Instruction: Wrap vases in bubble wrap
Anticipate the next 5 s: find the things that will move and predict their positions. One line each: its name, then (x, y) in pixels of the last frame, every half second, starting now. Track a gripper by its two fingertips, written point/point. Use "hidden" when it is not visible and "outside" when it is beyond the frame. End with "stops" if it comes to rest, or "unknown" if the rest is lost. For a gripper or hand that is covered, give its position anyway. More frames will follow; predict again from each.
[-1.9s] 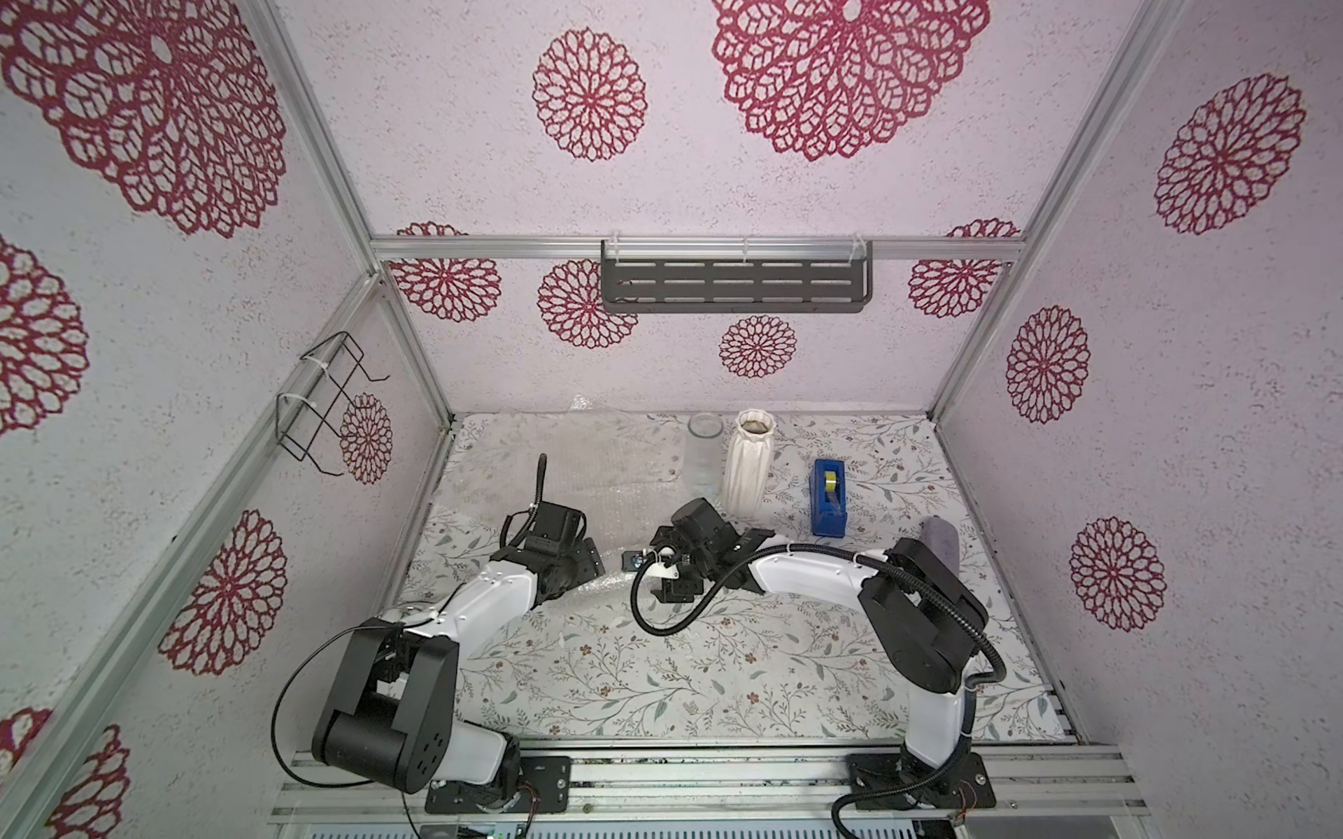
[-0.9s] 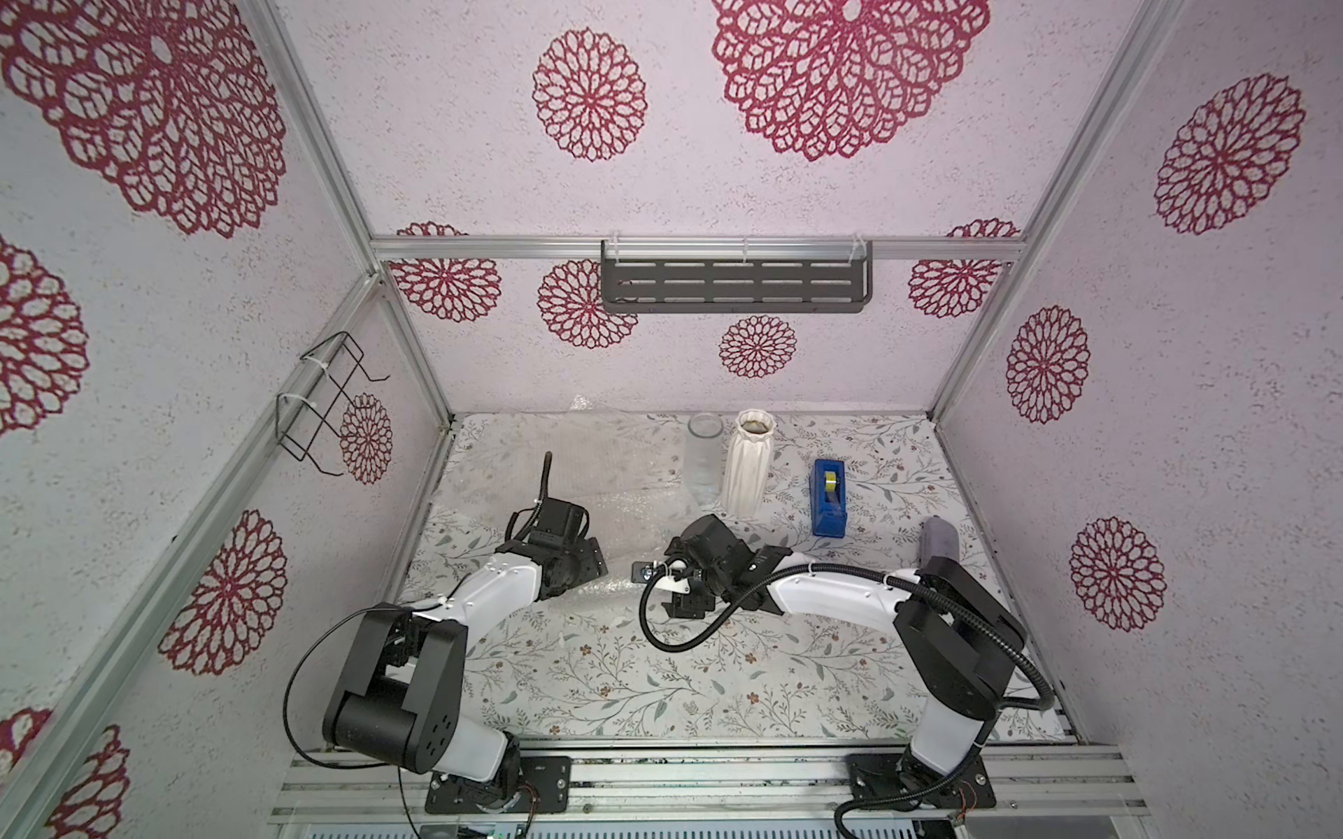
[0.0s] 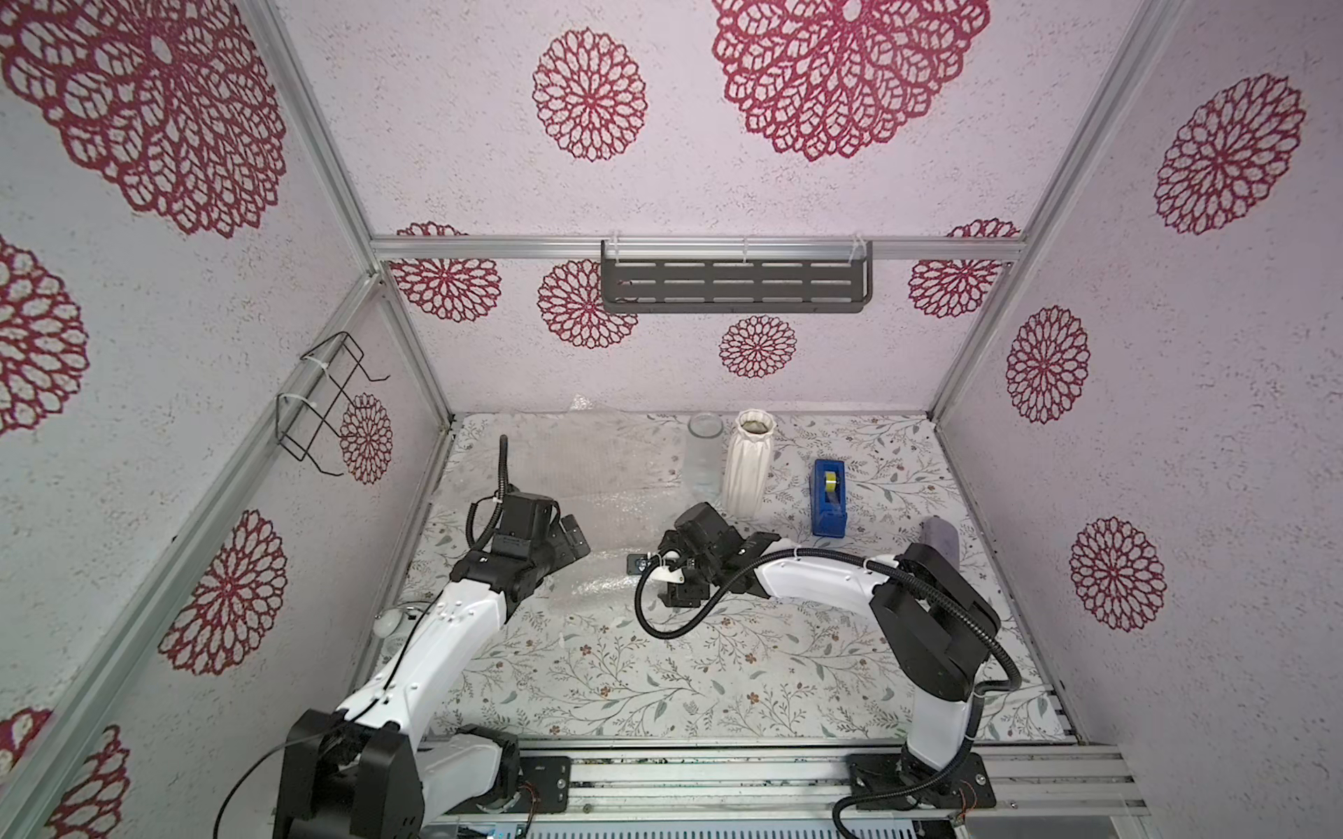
vase in bubble wrap: (623, 581) (625, 582) (627, 583) (627, 583) (627, 583) (627, 577) (635, 579) (642, 581) (646, 583) stops
robot's left gripper: (528, 559)/(577, 534) (533, 585)/(582, 562) (536, 585)/(585, 563) (543, 583)/(590, 563) (539, 581)/(587, 559) (518, 569)/(566, 542) (533, 583)/(580, 558) (551, 570)/(596, 544) (568, 560)/(611, 534) stops
robot's right gripper: (662, 595)/(663, 550) (656, 595)/(662, 552) (647, 609)/(652, 562) (652, 610)/(659, 563) (654, 607)/(662, 561) (649, 601)/(665, 562) (640, 594)/(668, 567) (632, 593)/(667, 575) (629, 594)/(666, 578) (632, 601)/(671, 584) (647, 608)/(689, 585)

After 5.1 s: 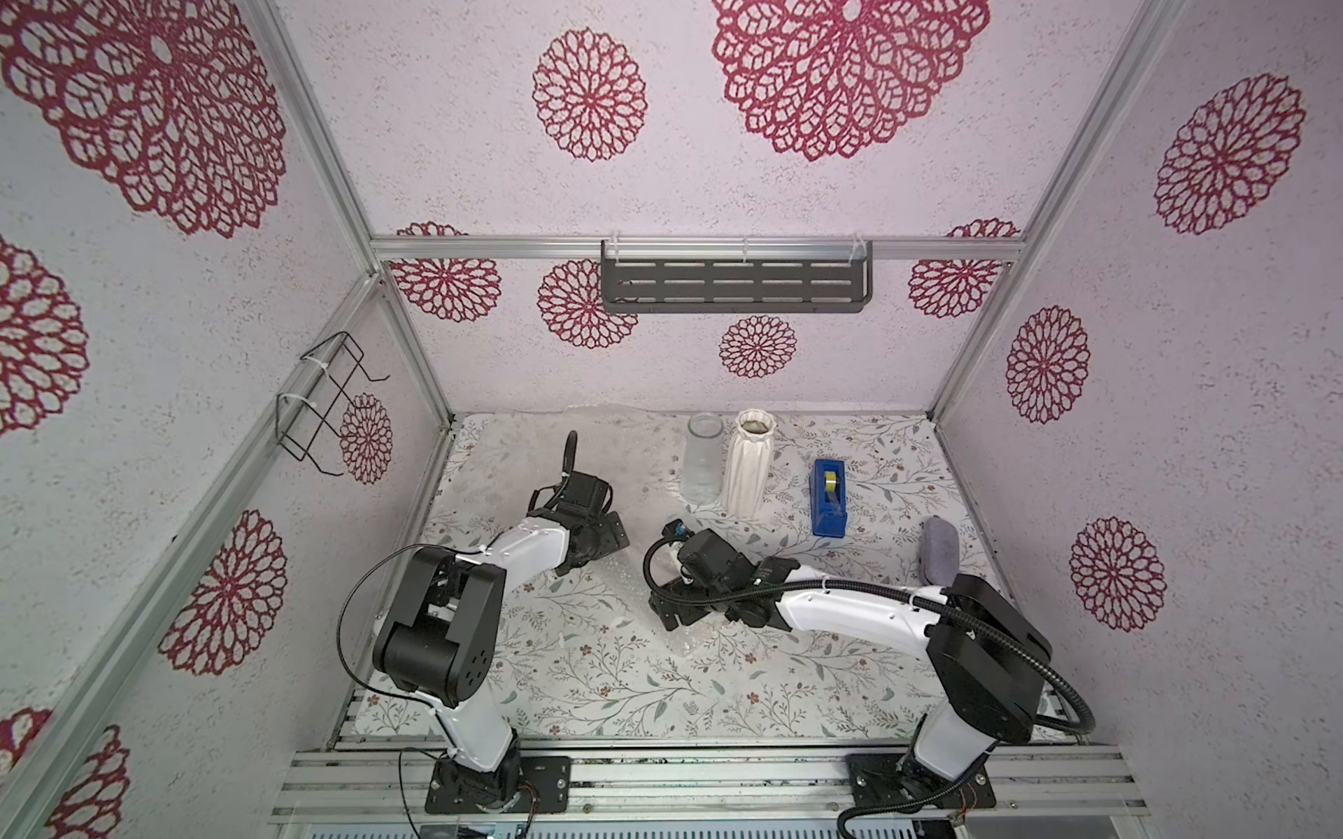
robot's left gripper: (573, 557)/(617, 538) (572, 557)/(616, 538) (572, 556)/(617, 537) (576, 541)/(622, 522) (565, 542)/(613, 521) (589, 549)/(633, 528) (598, 550)/(638, 531) (602, 547)/(641, 530) (603, 546)/(642, 530) (602, 539)/(647, 522) (591, 538)/(638, 518)

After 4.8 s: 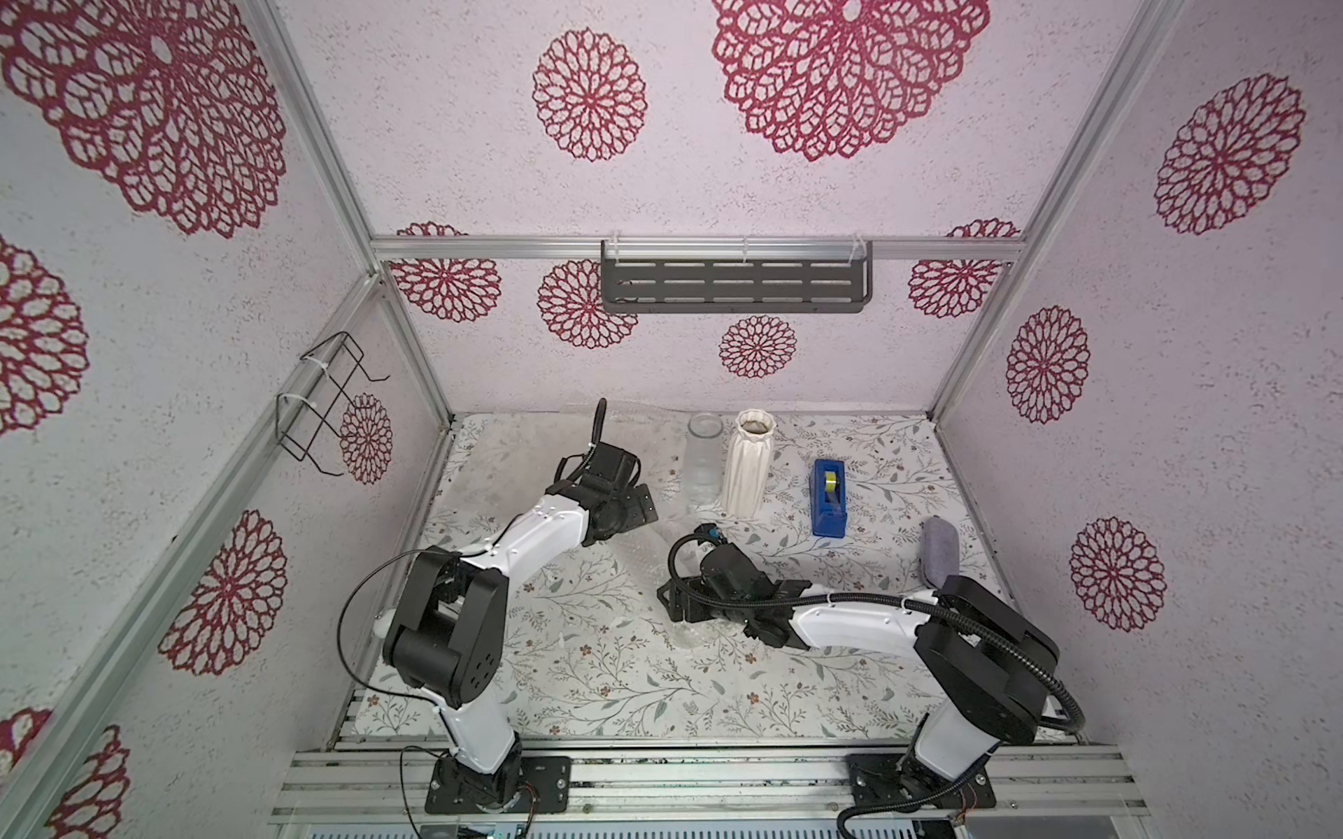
robot's left gripper: (600, 527)/(646, 508) (599, 553)/(642, 532) (619, 548)/(651, 531) (621, 545)/(652, 529) (622, 544)/(655, 528) (620, 548)/(660, 529) (609, 542)/(653, 522) (620, 549)/(657, 531) (629, 544)/(663, 529) stops
robot's right gripper: (659, 595)/(696, 589) (664, 586)/(695, 590) (664, 586)/(697, 593) (671, 591)/(717, 584) (658, 592)/(702, 570) (658, 594)/(697, 574) (662, 582)/(699, 576) (661, 577)/(693, 579) (660, 591)/(701, 588) (712, 544)/(738, 551) (691, 530)/(705, 536)

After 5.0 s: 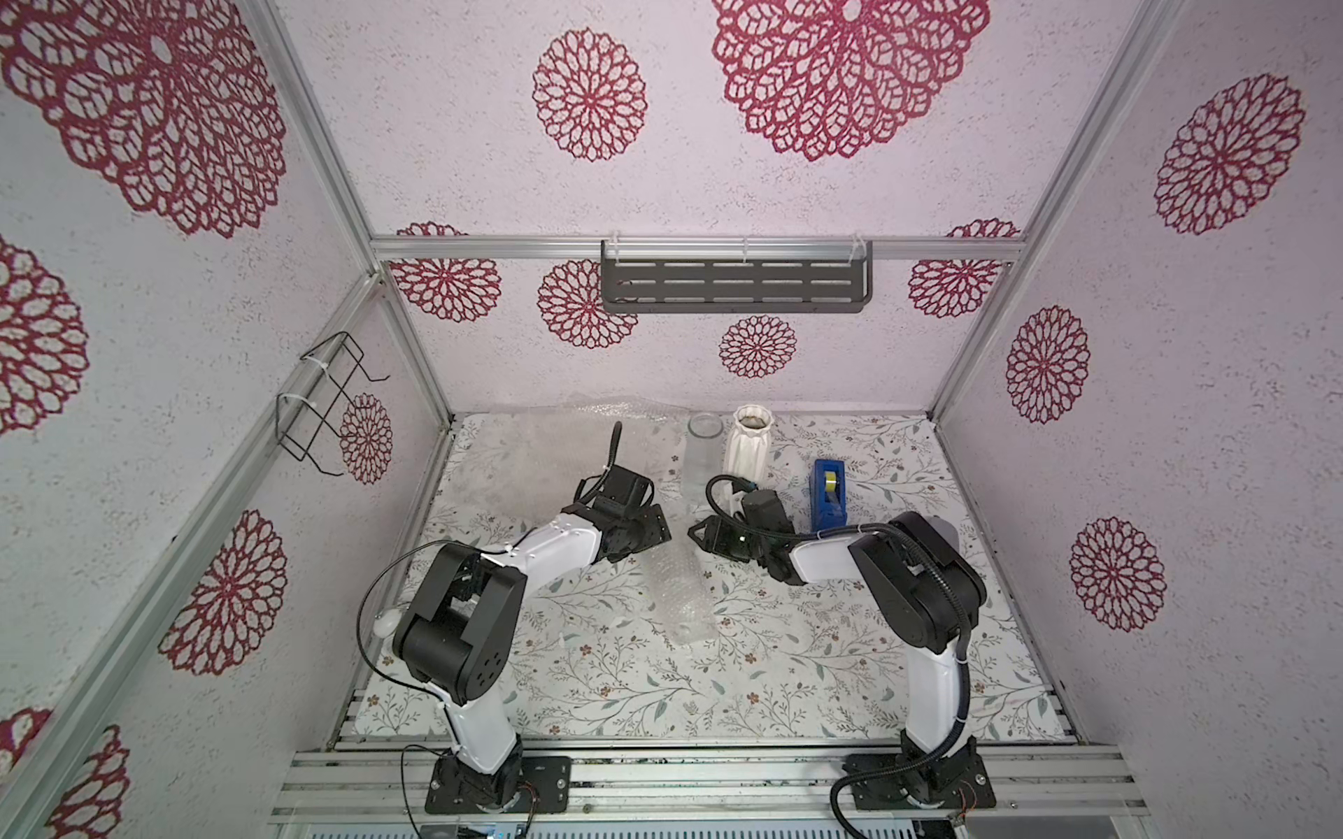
vase in bubble wrap: (676, 581) (676, 581) (674, 581) (667, 581) (656, 584) (646, 587) stops
robot's left gripper: (631, 543)/(665, 529) (631, 543)/(665, 529) (626, 546)/(661, 532) (621, 545)/(660, 525) (620, 535)/(658, 513) (619, 533)/(652, 514) stops
robot's right gripper: (691, 530)/(706, 536) (690, 535)/(691, 535) (679, 529)/(680, 529) (664, 533)/(666, 533) (648, 530)/(649, 530) (638, 532)/(639, 532) (639, 535)/(647, 533) (704, 507)/(721, 506) (832, 491)/(856, 502) (853, 508)/(870, 522) (845, 498)/(856, 508)

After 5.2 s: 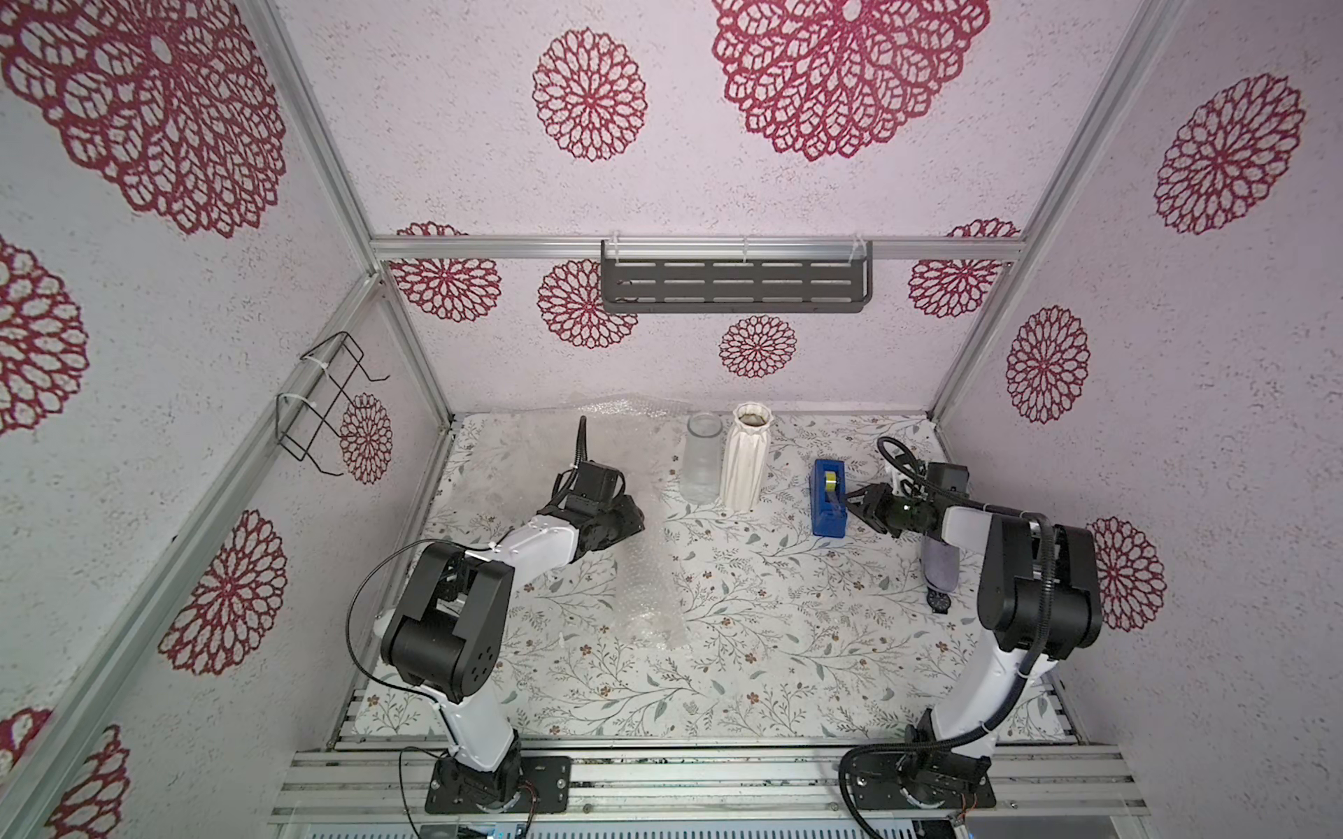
robot's left gripper: (625, 526)/(644, 517) (628, 525)/(647, 516) (628, 526)/(648, 516) (629, 526)/(648, 516) (629, 526)/(649, 516) (629, 526)/(649, 516) (629, 526)/(649, 516) (629, 526)/(649, 516) (629, 526)/(649, 516) (634, 526)/(653, 518) (662, 528)/(679, 524)
robot's right gripper: (842, 497)/(851, 506) (840, 494)/(846, 501) (832, 494)/(838, 500) (832, 496)/(835, 500) (830, 494)/(830, 495) (836, 485)/(837, 486) (845, 513)/(846, 514) (829, 540)/(830, 541) (811, 547)/(811, 549) (755, 533)/(756, 534) (710, 578)/(711, 577)

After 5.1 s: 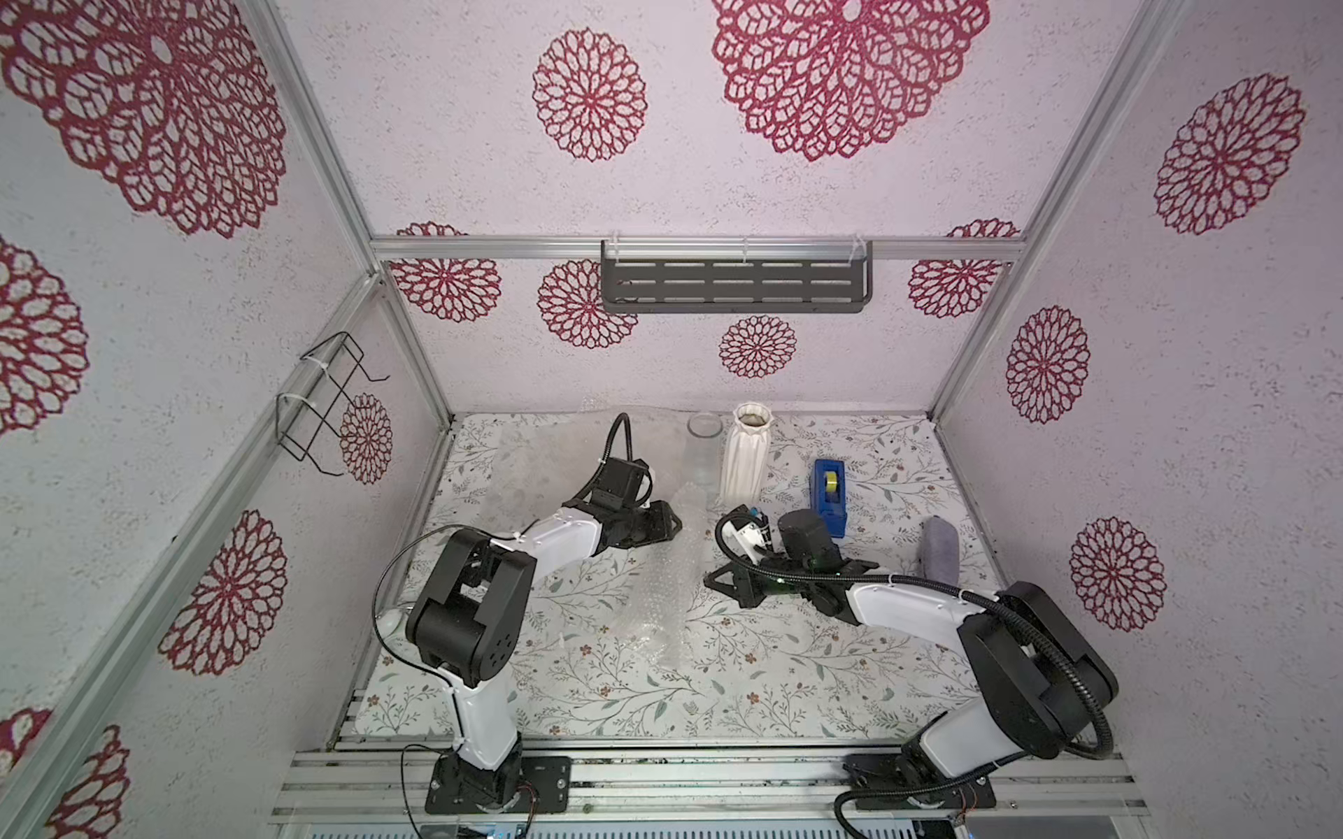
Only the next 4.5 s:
robot's right gripper: (705, 582)/(706, 581) (684, 584)/(685, 583) (682, 581)/(683, 580) (674, 579)/(683, 572) (676, 571)/(688, 563) (668, 573)/(689, 559) (676, 560)/(706, 539) (680, 573)/(713, 556) (668, 564)/(706, 548) (664, 563)/(705, 547)

